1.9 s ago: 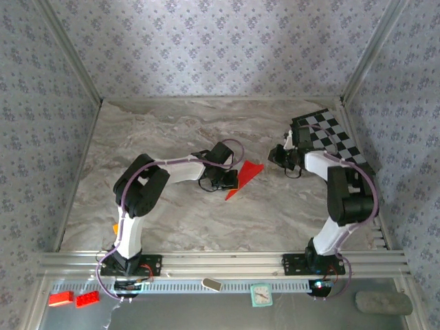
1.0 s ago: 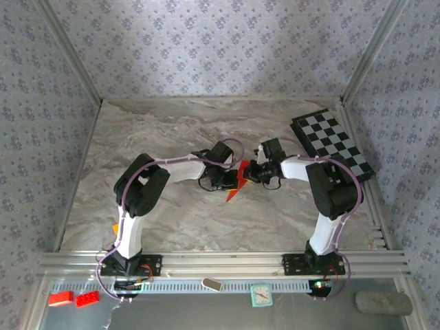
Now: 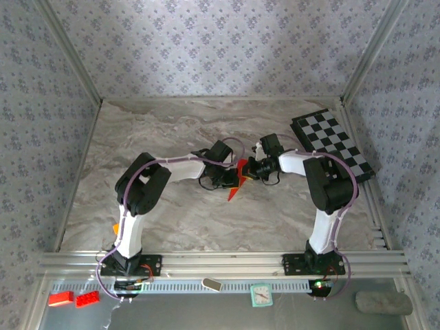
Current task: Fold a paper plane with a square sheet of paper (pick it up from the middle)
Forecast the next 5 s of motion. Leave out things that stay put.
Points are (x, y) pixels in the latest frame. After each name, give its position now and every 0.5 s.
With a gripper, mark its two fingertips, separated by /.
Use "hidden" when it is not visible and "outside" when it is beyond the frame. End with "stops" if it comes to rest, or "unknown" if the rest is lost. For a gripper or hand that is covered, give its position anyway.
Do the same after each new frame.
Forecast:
robot's left gripper: (237, 187)/(237, 187) (236, 193)/(236, 193) (232, 201)/(232, 201) (229, 199)/(229, 199) (234, 187)/(234, 187) (230, 196)/(230, 196) (225, 204)/(226, 204) (230, 188)/(230, 188) (227, 194)/(227, 194) (228, 193)/(228, 193) (225, 177)/(233, 175)
robot's right gripper: (243, 175)/(243, 175) (243, 175)/(243, 175) (242, 174)/(242, 174) (241, 174)/(242, 174) (239, 175)/(239, 175) (238, 176)/(239, 176) (238, 176)/(238, 176) (234, 178)/(234, 178) (235, 177)/(236, 177) (252, 159)/(253, 160) (259, 151)/(265, 153)

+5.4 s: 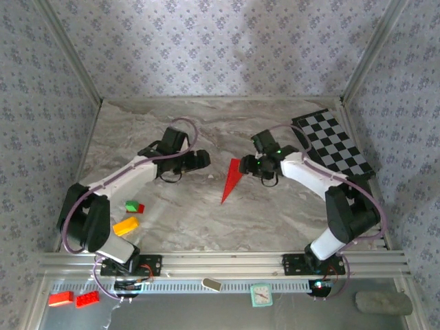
red folded paper: (233, 175) (233, 175) (232, 174) (230, 172) (208, 163) (211, 175) (212, 177) (212, 177) (212, 177) (212, 177) (211, 171)
robot's left gripper: (190, 166)/(208, 161) (167, 168)/(189, 162) (166, 170)/(187, 164) (160, 174)/(180, 165) (169, 172)/(184, 162) (193, 181)/(205, 175) (207, 183)/(216, 180) (208, 185)/(217, 183) (209, 188)/(216, 186) (210, 187)/(214, 186) (209, 181)/(210, 180)
robot's right gripper: (243, 169)/(257, 173) (230, 171)/(244, 174) (237, 176)/(245, 178) (236, 170)/(236, 170) (216, 160)/(217, 160) (219, 173)/(219, 173) (220, 174)/(220, 174) (220, 174)/(220, 174) (220, 174)/(220, 174) (220, 174)/(220, 174) (227, 165)/(236, 169)

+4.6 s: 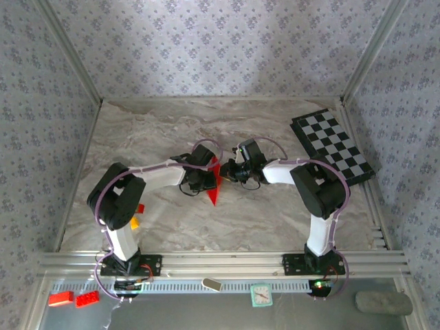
red folded paper: (212, 177) (211, 168) (212, 152) (211, 148) (211, 145) (210, 141) (213, 137) (213, 134) stops
robot's left gripper: (211, 187)/(214, 187) (208, 174)/(209, 174) (208, 157)/(210, 157) (206, 159)/(210, 159) (204, 159)/(210, 159) (204, 148)/(210, 147) (205, 142)/(212, 142) (205, 141)/(213, 141) (205, 135)/(216, 135) (182, 113)/(204, 111) (121, 145)/(146, 137)
robot's right gripper: (219, 174)/(221, 175) (233, 161)/(244, 166) (248, 160)/(262, 165) (252, 159)/(266, 164) (252, 159)/(265, 165) (249, 161)/(269, 167) (250, 162)/(271, 167) (250, 162)/(271, 167) (250, 160)/(271, 166) (266, 133)/(292, 136) (301, 143)/(327, 149)

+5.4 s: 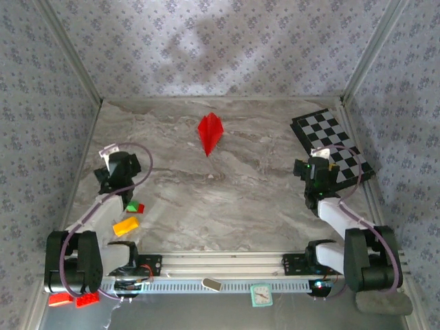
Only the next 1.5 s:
robot's left gripper: (104, 168)/(128, 158) (124, 164)/(148, 162) (126, 159)/(149, 158) (126, 159)/(149, 158)
robot's right gripper: (304, 161)/(329, 165) (294, 157)/(318, 157) stops

